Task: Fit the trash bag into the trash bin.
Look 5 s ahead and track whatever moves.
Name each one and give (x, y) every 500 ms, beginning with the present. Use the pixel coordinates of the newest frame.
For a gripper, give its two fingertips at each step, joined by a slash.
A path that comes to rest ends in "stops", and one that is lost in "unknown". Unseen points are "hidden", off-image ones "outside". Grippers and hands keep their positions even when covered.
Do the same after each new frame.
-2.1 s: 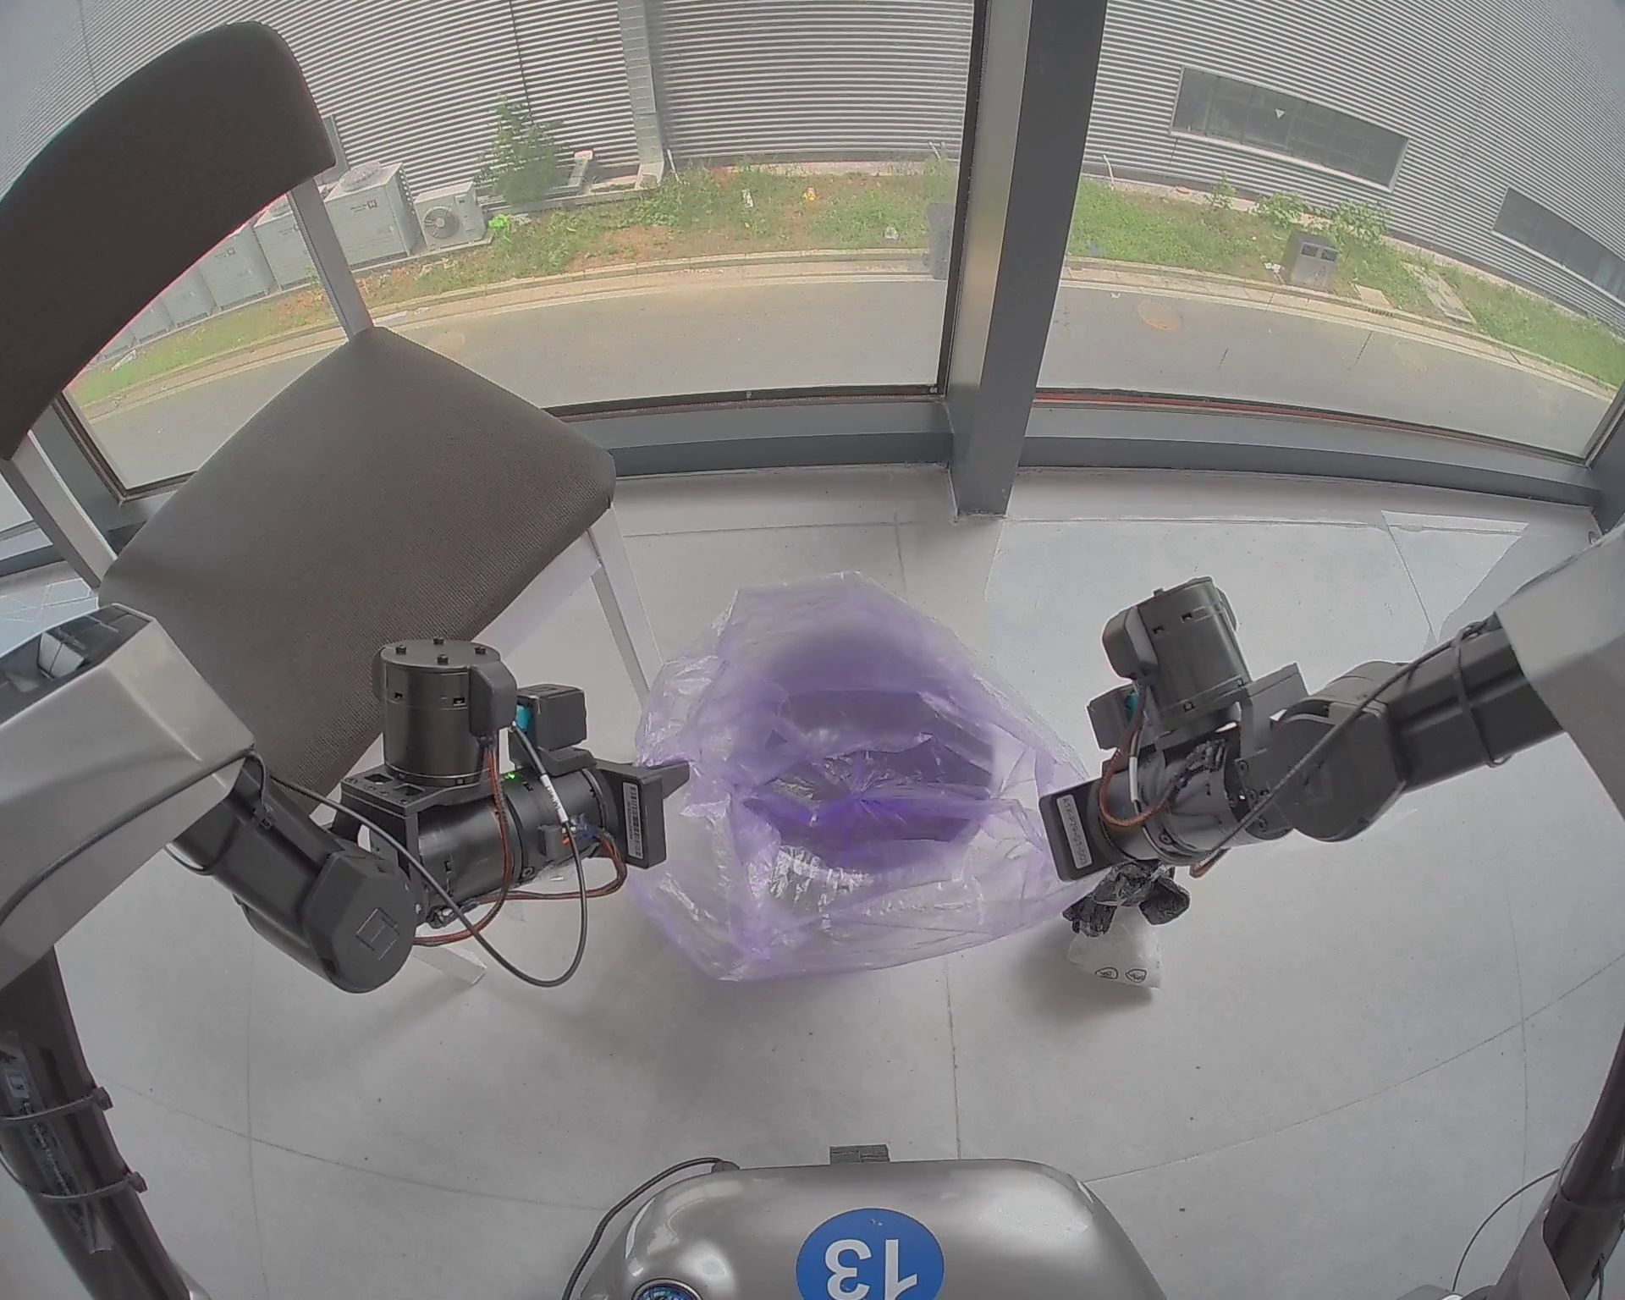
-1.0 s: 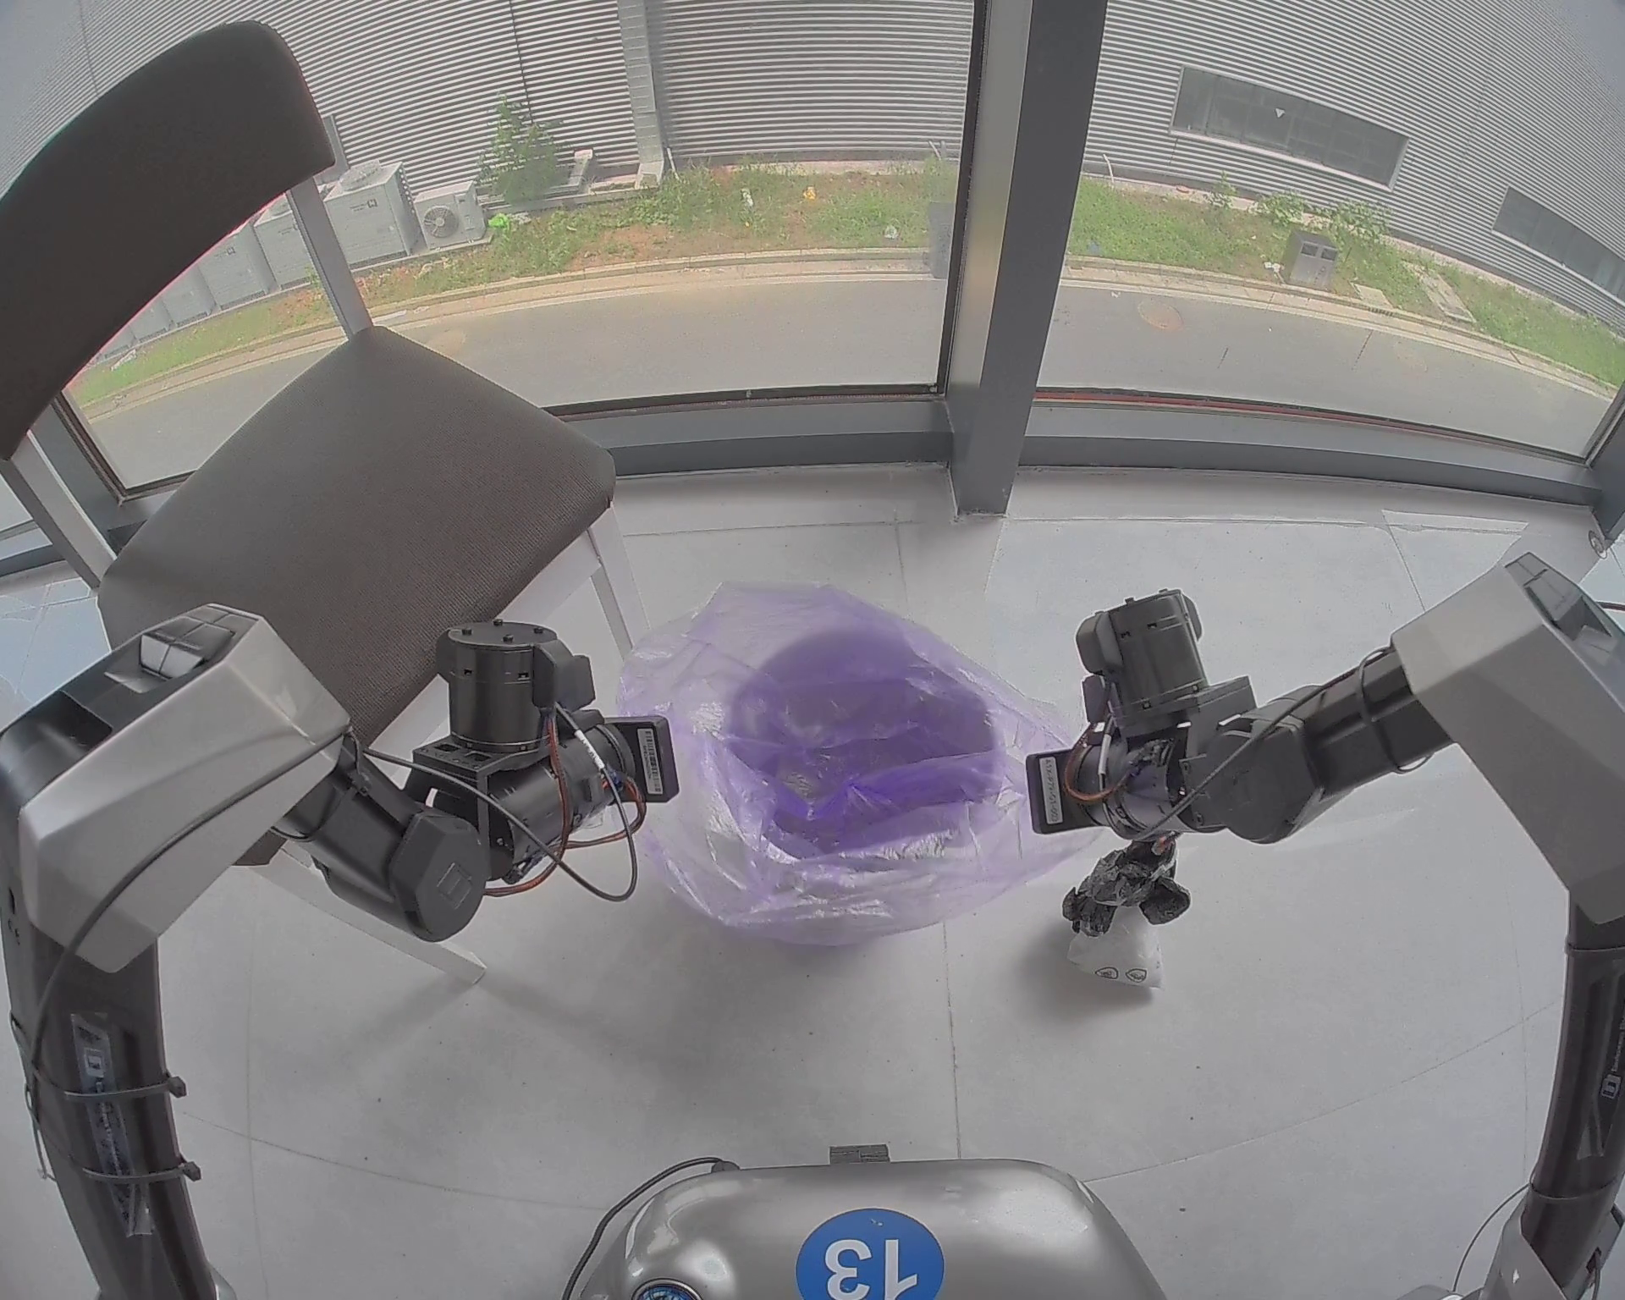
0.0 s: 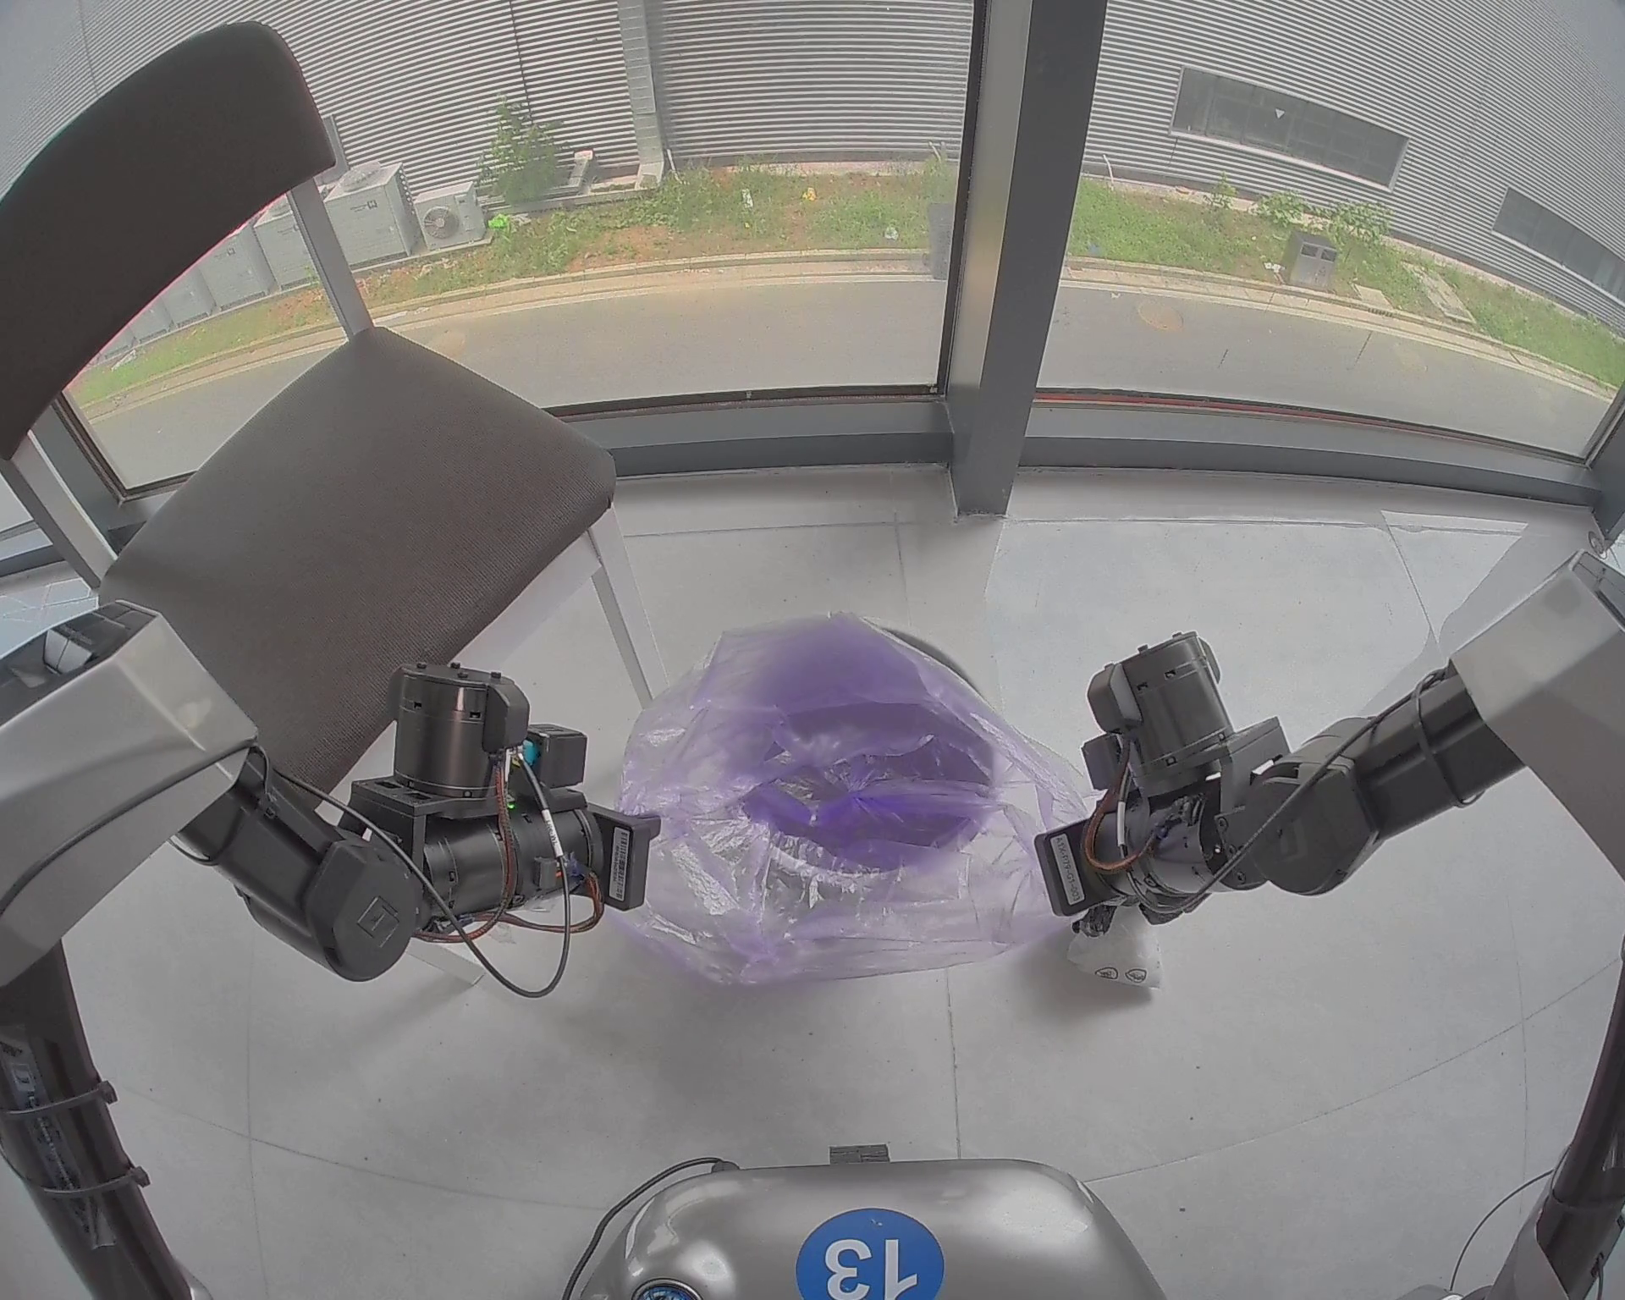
purple trash bag: (843, 812) (840, 790) (842, 752) (847, 755) (850, 771) stops
robot's left gripper: (646, 841)/(652, 843) (637, 832)/(643, 834) (676, 744)/(681, 744) (674, 773)/(680, 773) (666, 768)/(672, 769) (663, 783)/(669, 784) (673, 761)/(679, 762) (680, 769)/(686, 769) (690, 772)/(695, 773) (684, 777)/(690, 778) (632, 773)/(714, 777)
robot's right gripper: (1063, 852)/(1069, 850) (1052, 764)/(1057, 764) (1036, 705)/(1041, 706) (1070, 775)/(1075, 775) (1066, 753)/(1071, 752) (1048, 764)/(1053, 763) (1018, 761)/(1054, 755) (1031, 749)/(1138, 712) (1019, 680)/(1132, 629) (907, 618)/(1021, 554) (857, 682)/(964, 614)

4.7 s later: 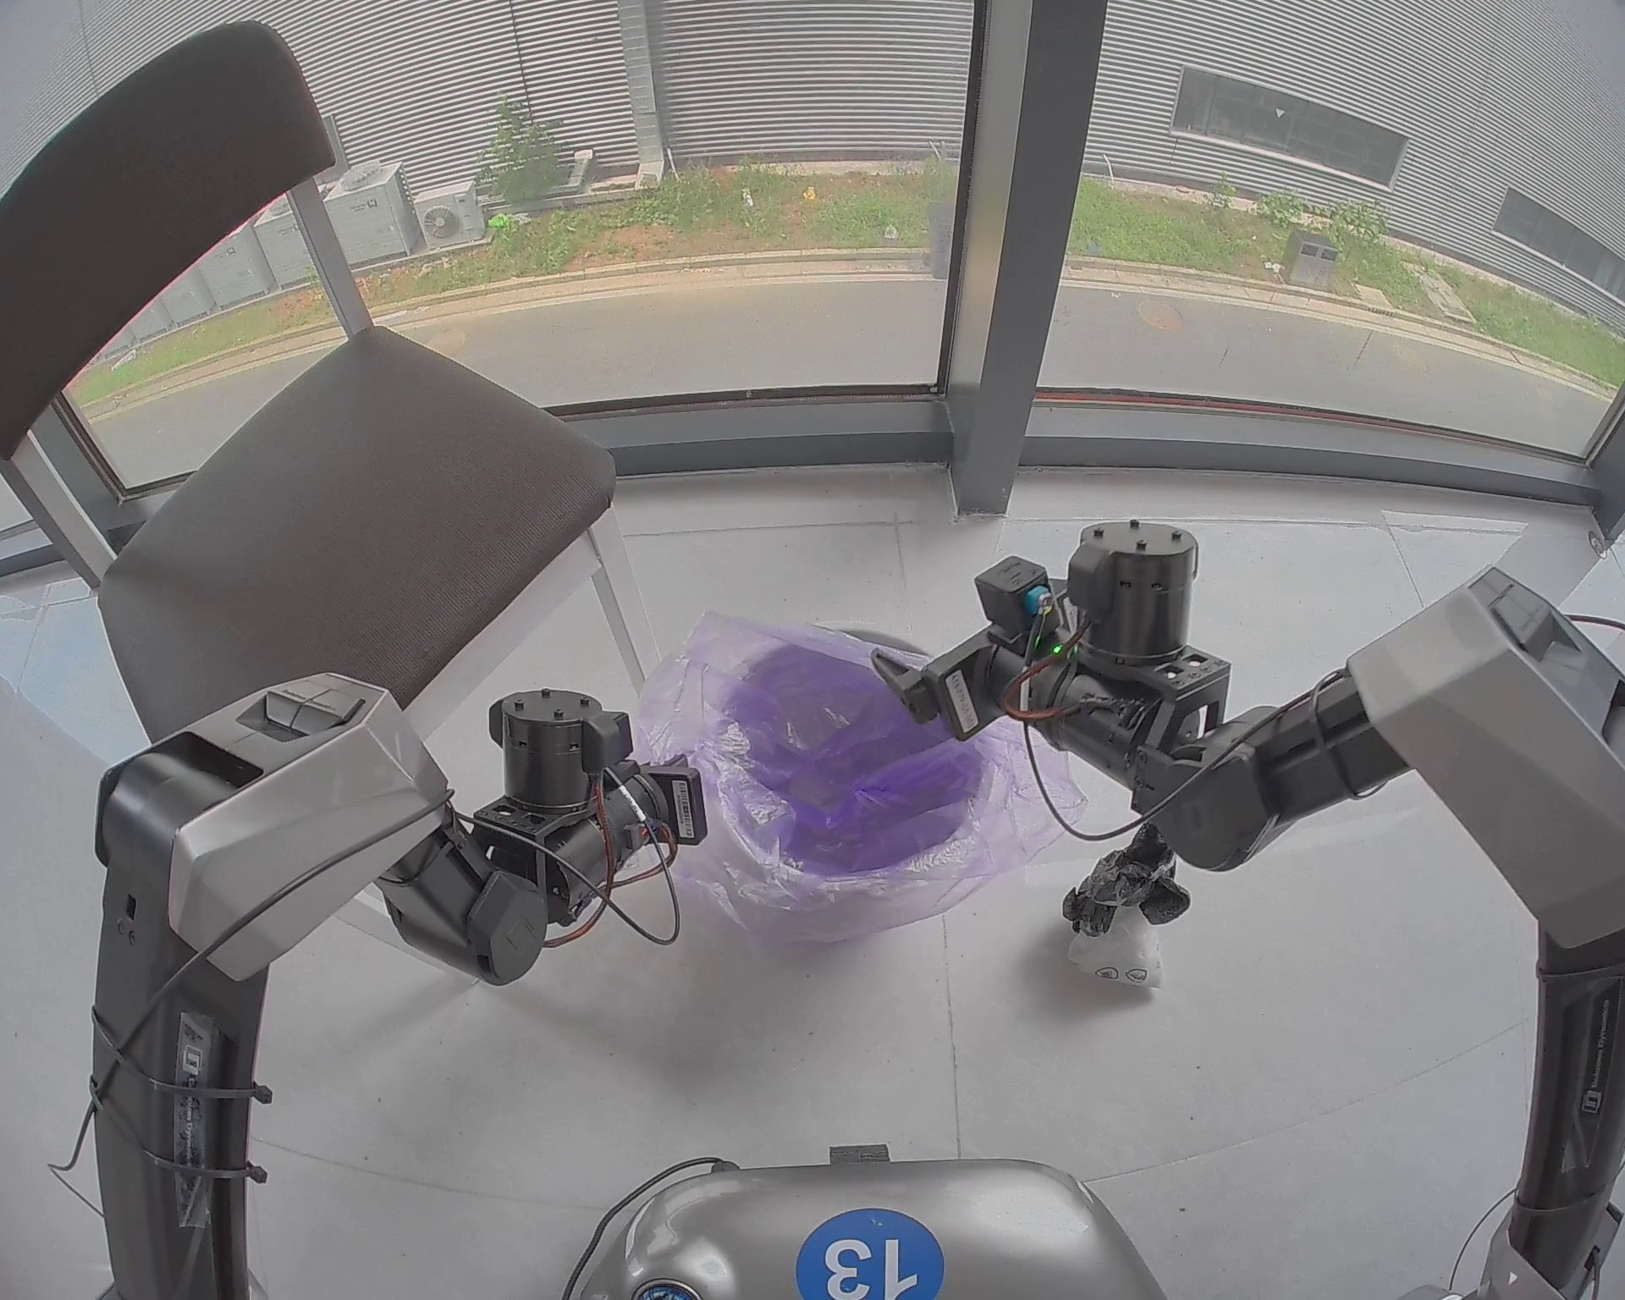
purple trash bag: (848, 779) (845, 779) (845, 781) (845, 799) (843, 827) (843, 843) (843, 856) (846, 839) (848, 821) stops
round gray trash bin: (853, 767) (853, 767) (853, 767) (853, 783) (853, 810) (853, 824) (853, 836) stops
robot's left gripper: (676, 777)/(681, 777) (611, 771)/(718, 777) (599, 741)/(709, 763) (612, 677)/(738, 717) (590, 598)/(726, 635) (594, 590)/(732, 629) (590, 592)/(725, 629) (589, 590)/(722, 629) (592, 600)/(724, 640) stops
robot's right gripper: (870, 672)/(979, 603) (854, 683)/(960, 616) (863, 705)/(969, 636) (878, 691)/(988, 621) (882, 697)/(992, 626) (855, 768)/(954, 687) (850, 765)/(943, 692) (891, 682)/(895, 679) (887, 613)/(892, 610) (873, 596)/(878, 593) (835, 619)/(889, 592)

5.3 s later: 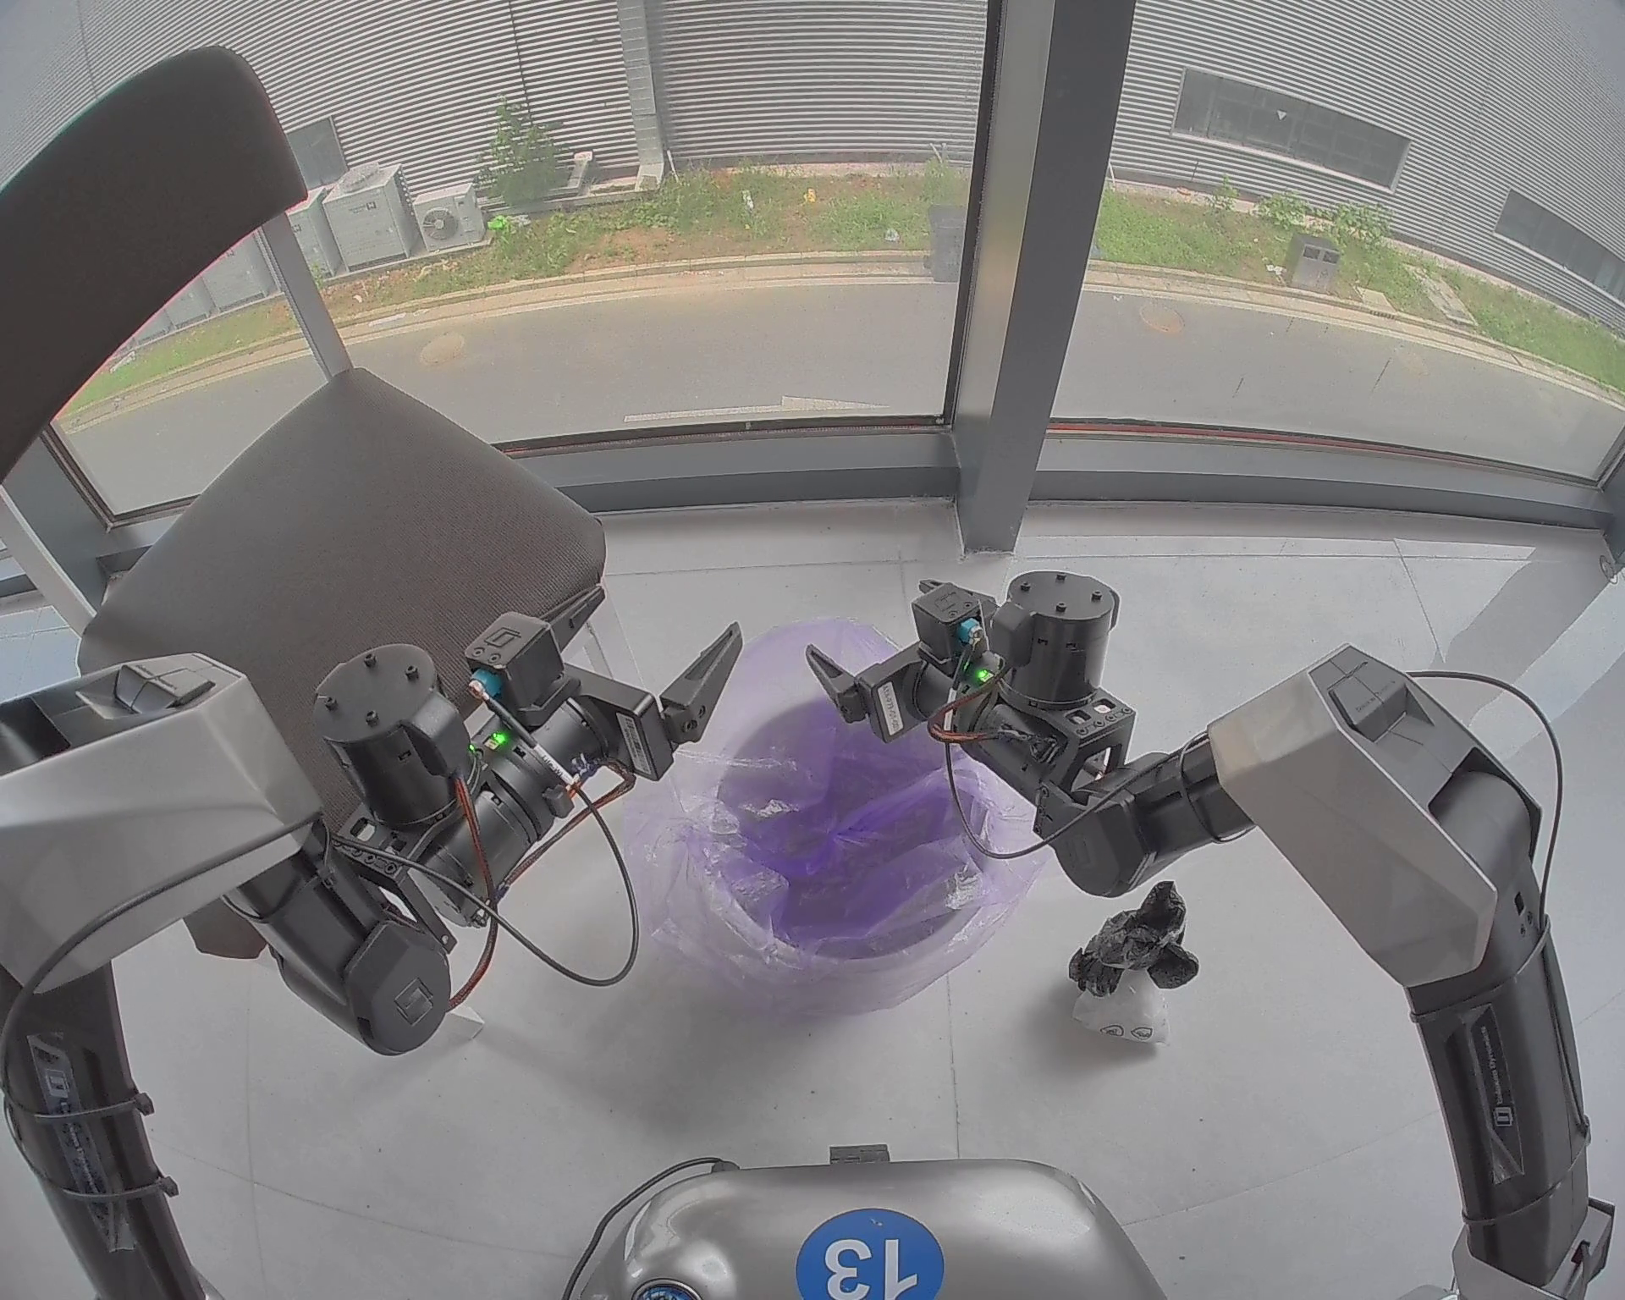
robot's left gripper: (599, 612)/(730, 653) (616, 720)/(737, 780) (586, 753)/(706, 784) (599, 765)/(705, 787) (644, 771)/(649, 772) (630, 782)/(636, 783) (656, 804)/(661, 805) (592, 797)/(704, 827) (588, 781)/(702, 810) (588, 768)/(703, 797) (590, 768)/(705, 798)
robot's right gripper: (815, 665)/(921, 604) (882, 704)/(988, 638) (923, 691)/(1031, 627) (931, 690)/(1039, 627) (932, 694)/(1040, 631) (935, 707)/(1041, 643) (937, 715)/(1043, 651) (936, 774)/(1037, 704) (974, 753)/(1027, 719) (1026, 710)/(1031, 707) (1054, 690)/(1059, 687)

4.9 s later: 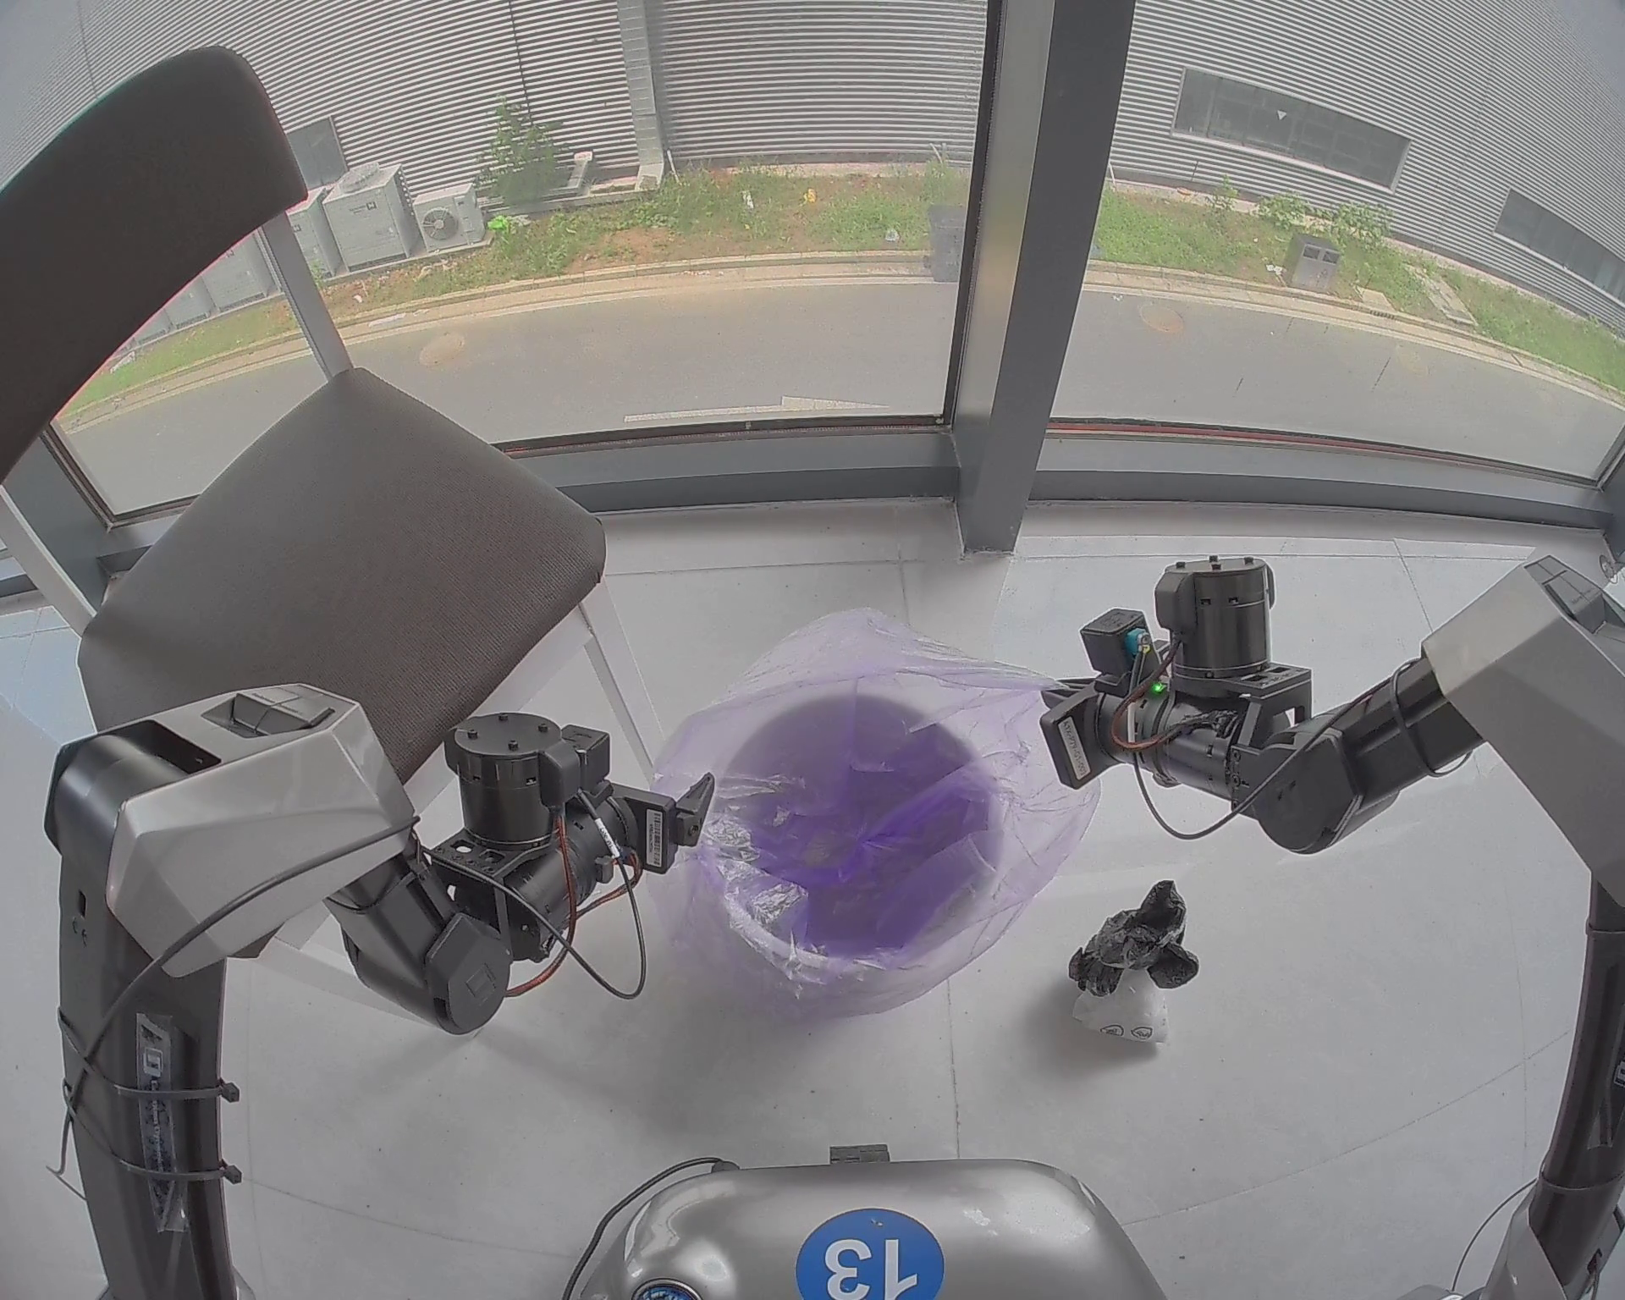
purple trash bag: (863, 810) (870, 821) (865, 829) (855, 826) (852, 825) (853, 825) (853, 825) (853, 825) (852, 799) (851, 774) (851, 773)
round gray trash bin: (853, 838) (853, 838) (853, 838) (853, 835) (853, 833) (853, 833) (853, 833) (853, 833) (853, 808) (853, 784) (853, 781)
robot's left gripper: (589, 768)/(704, 797) (591, 767)/(706, 797) (588, 752)/(704, 781) (585, 738)/(701, 765) (589, 729)/(706, 756) (622, 735)/(741, 781) (617, 725)/(735, 778) (634, 720)/(755, 770) (630, 711)/(752, 763) (620, 677)/(744, 713) (620, 641)/(759, 674)
robot's right gripper: (1049, 695)/(1054, 692) (1067, 730)/(1071, 727) (1036, 710)/(1040, 707) (993, 707)/(998, 705) (961, 742)/(1064, 691) (984, 712)/(1095, 663) (987, 691)/(1102, 653) (983, 705)/(1091, 677) (972, 706)/(1077, 684) (983, 706)/(1085, 686) (988, 704)/(1090, 680)

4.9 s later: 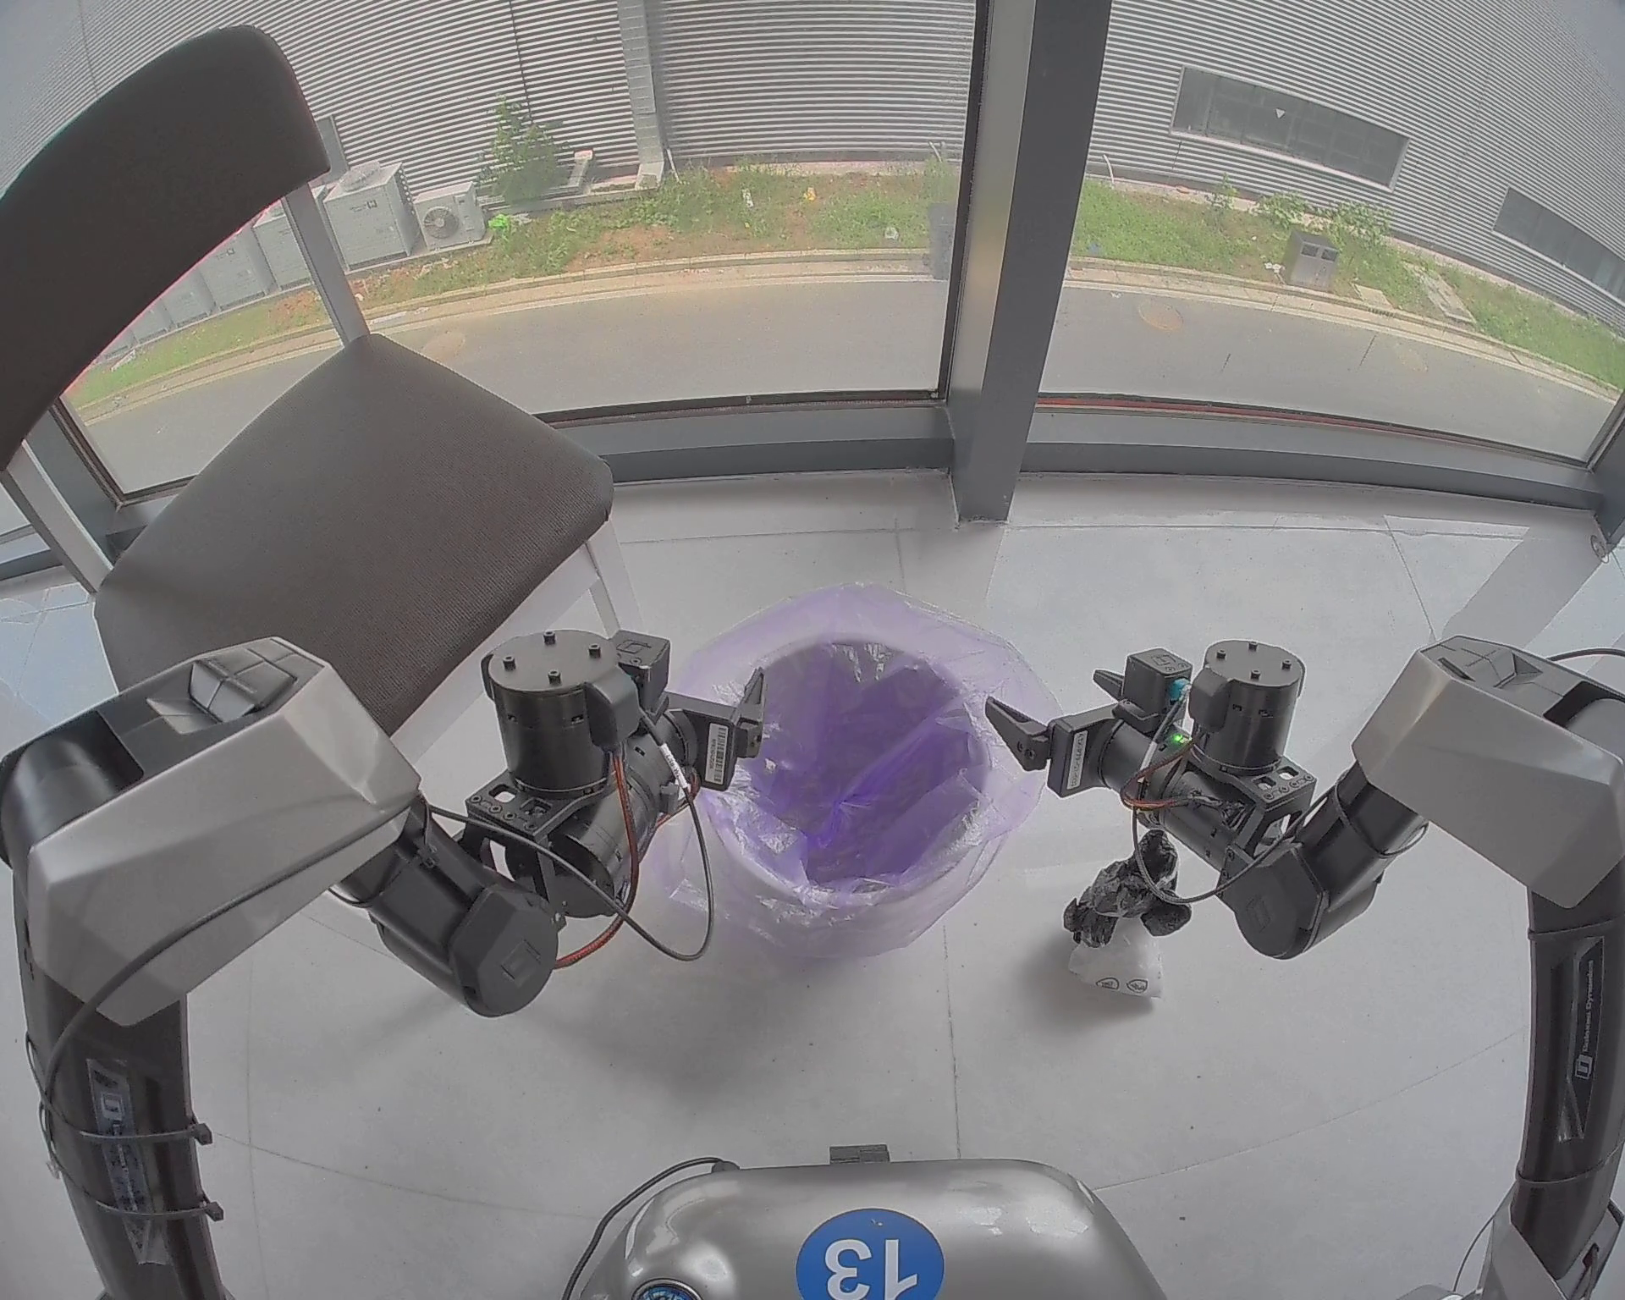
purple trash bag: (851, 769) (851, 795) (853, 800) (853, 797) (853, 797) (853, 800) (853, 816) (851, 829) (850, 823) (848, 827) (844, 836)
robot's left gripper: (620, 651)/(757, 684) (628, 694)/(764, 736) (639, 694)/(765, 728) (629, 692)/(749, 720) (605, 685)/(722, 705) (593, 696)/(706, 712) (574, 735)/(685, 753) (574, 776)/(685, 798) (579, 720)/(692, 733) (571, 744)/(681, 759) (571, 777)/(679, 793)
robot's right gripper: (988, 705)/(1090, 680) (987, 708)/(1089, 683) (973, 688)/(1073, 668) (983, 689)/(1078, 676) (987, 673)/(1079, 668) (993, 685)/(1084, 680) (993, 725)/(1083, 718) (992, 753)/(1082, 741) (992, 686)/(1083, 681) (984, 706)/(1073, 700) (975, 750)/(1062, 741)

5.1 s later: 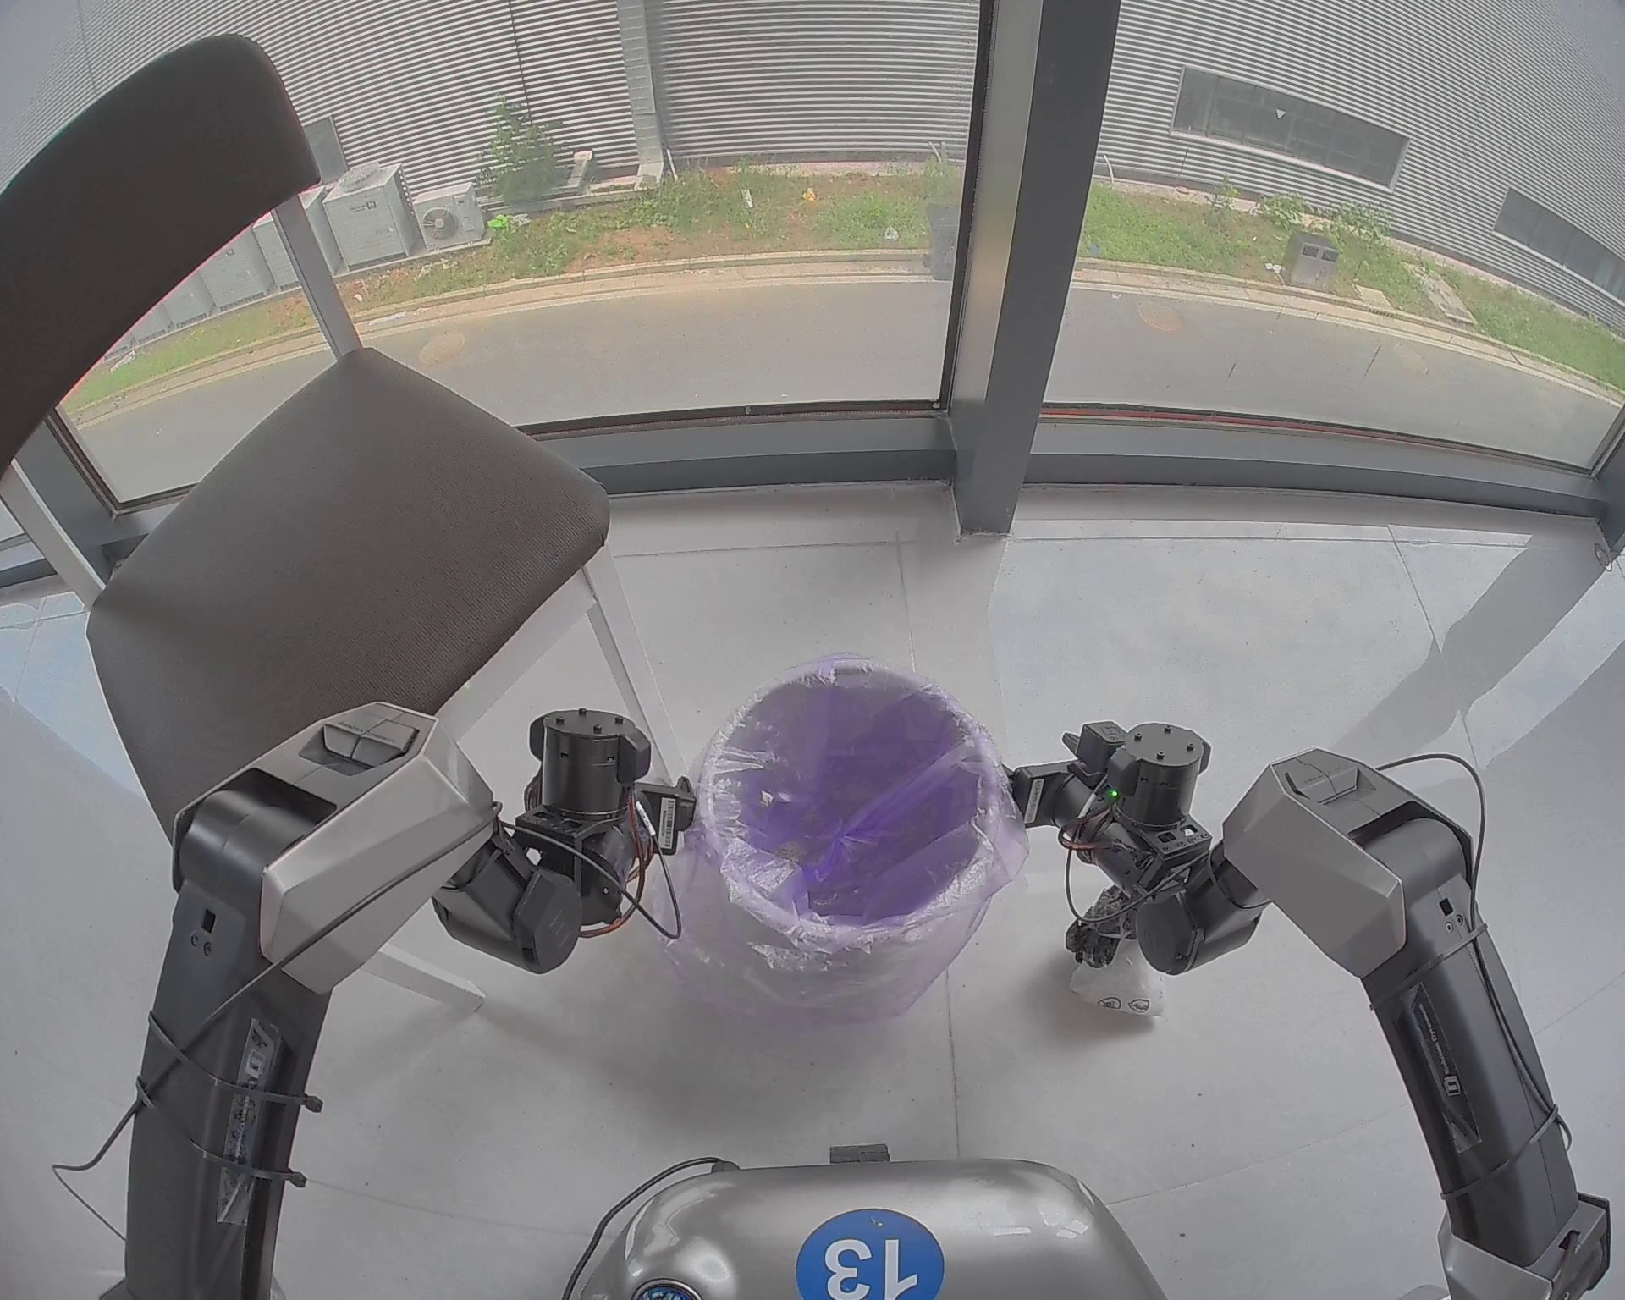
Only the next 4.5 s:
robot's left gripper: (572, 784)/(679, 801) (579, 810)/(684, 828) (522, 786)/(635, 798) (539, 886)/(651, 916) (572, 916)/(678, 949) (622, 887)/(720, 914) (636, 858)/(730, 881) (613, 883)/(706, 915) (566, 908)/(664, 946) (542, 887)/(638, 926)
robot's right gripper: (974, 755)/(1061, 746) (974, 771)/(1061, 762) (1045, 711)/(1133, 710) (1061, 797)/(1152, 782) (1008, 873)/(1100, 840) (989, 874)/(1078, 844) (990, 829)/(1075, 804) (1011, 828)/(1093, 799) (1016, 857)/(1088, 799) (1007, 866)/(1058, 784)

